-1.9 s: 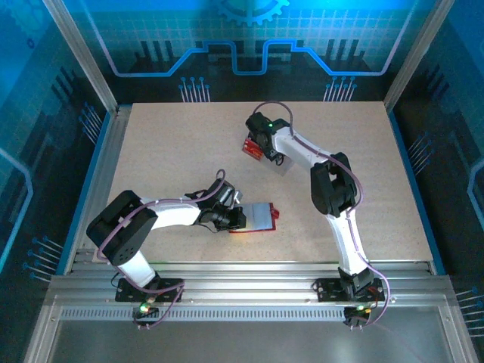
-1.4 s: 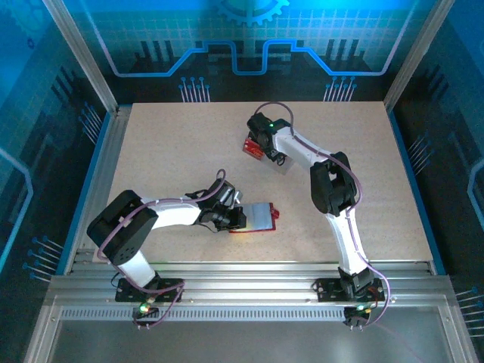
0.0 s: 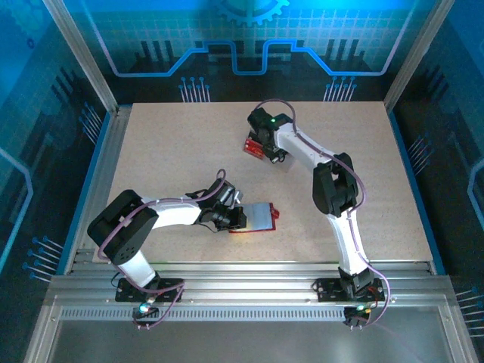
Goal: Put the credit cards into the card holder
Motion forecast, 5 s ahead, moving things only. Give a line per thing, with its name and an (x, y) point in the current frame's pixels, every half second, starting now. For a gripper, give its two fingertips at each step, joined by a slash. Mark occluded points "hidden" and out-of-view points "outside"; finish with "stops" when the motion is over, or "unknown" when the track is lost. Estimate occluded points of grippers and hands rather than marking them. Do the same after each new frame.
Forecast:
pale pink credit card: hidden hidden (261, 184) (259, 193) (256, 204) (257, 204) (255, 204) (255, 206) stops
robot's right gripper: (284, 152)/(284, 152) (282, 147)/(282, 147) (272, 178)/(272, 178) (260, 203)/(260, 203) (260, 208)/(260, 208) (260, 207)/(260, 207) (259, 209)/(259, 209) (259, 210)/(259, 210) (260, 212)/(260, 212) stops

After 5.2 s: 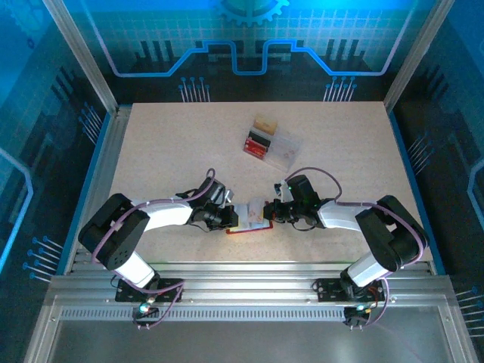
pale pink credit card: (256, 209) (255, 210) (253, 211) (251, 212) (248, 213) (245, 214) (243, 214) (238, 216) stops
robot's left gripper: (236, 224)/(237, 224) (236, 224)/(237, 224) (236, 224)/(237, 224) (236, 224)/(237, 224) (236, 224)/(237, 224) (236, 224)/(237, 224) (233, 224)/(236, 224) (225, 211)/(225, 211) (221, 219)/(221, 219) (225, 216)/(225, 216) (225, 216)/(225, 216)
robot's right gripper: (262, 214)/(262, 214) (261, 214)/(261, 214) (258, 216)/(258, 216) (257, 217)/(257, 217) (258, 220)/(258, 220) (255, 219)/(255, 219) (248, 218)/(248, 218) (245, 219)/(245, 219) (246, 220)/(246, 220) (244, 218)/(244, 218) (241, 220)/(245, 220)

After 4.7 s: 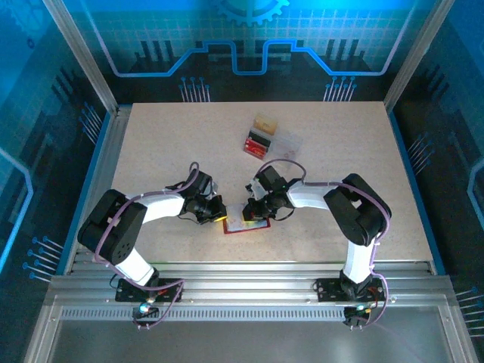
robot's right gripper: (243, 220)/(243, 220) (240, 219)/(246, 218) (249, 204)/(255, 202) (255, 207)/(262, 205) (257, 207)/(259, 206) (255, 207)/(255, 207) (243, 204)/(243, 204) (231, 209)/(237, 207) (227, 212)/(237, 211) (228, 201)/(241, 198) (257, 207)/(266, 205)

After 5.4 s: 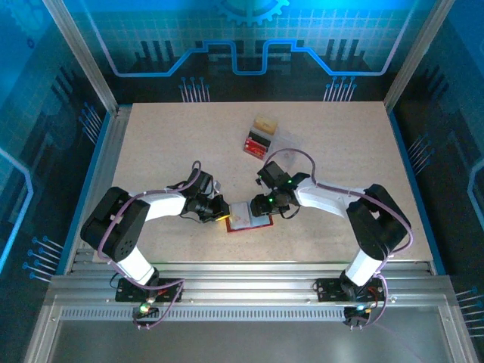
red card holder: (249, 216) (249, 216) (249, 216) (248, 216) (245, 216) (243, 216) (242, 216) stops
pale pink credit card: (239, 216) (239, 216) (239, 216) (239, 216) (235, 216) (234, 217) (232, 217) stops
robot's left gripper: (227, 215)/(229, 214) (227, 215)/(229, 214) (227, 215)/(229, 215) (227, 215)/(230, 214) (222, 217)/(228, 213) (219, 218)/(226, 213) (216, 219)/(224, 214) (218, 220)/(226, 214) (217, 213)/(222, 207) (220, 208)/(223, 205) (225, 207)/(228, 203)
robot's right gripper: (256, 211)/(268, 210) (254, 214)/(265, 212) (247, 214)/(256, 212) (231, 214)/(243, 214) (229, 213)/(241, 213) (228, 213)/(240, 214) (226, 213)/(238, 214) (226, 213)/(238, 214) (225, 211)/(236, 212) (226, 212)/(236, 213) (227, 215)/(234, 215)

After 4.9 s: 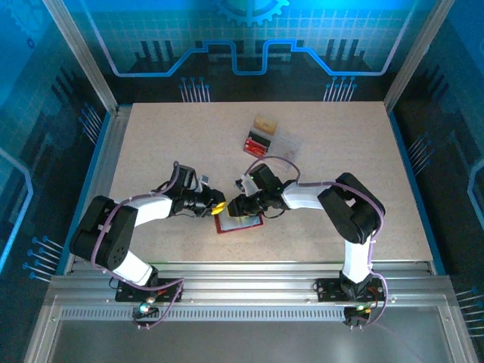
robot's right gripper: (228, 214)/(234, 214) (226, 214)/(235, 214) (254, 157)/(272, 154) (276, 154)/(291, 146) (283, 151)/(294, 144) (285, 152)/(295, 146) (288, 150)/(296, 145) (289, 147)/(295, 142) (290, 144)/(294, 140) (291, 142)/(292, 142) (284, 146)/(284, 146)

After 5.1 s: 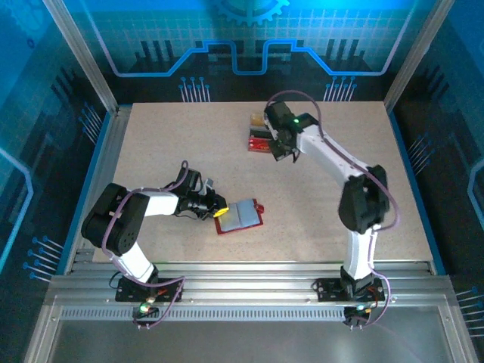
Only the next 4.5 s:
pale pink credit card: hidden hidden (245, 199) (243, 198) (242, 199) (244, 200) (244, 200) (242, 204) (242, 210) (239, 213)
robot's right gripper: (283, 150)/(283, 150) (261, 194)/(261, 194) (250, 206)/(250, 206) (248, 206)/(248, 206) (246, 205)/(246, 205) (249, 208)/(249, 208) (249, 208)/(249, 208) (248, 210)/(248, 210) (247, 216)/(247, 216) (247, 220)/(247, 220)

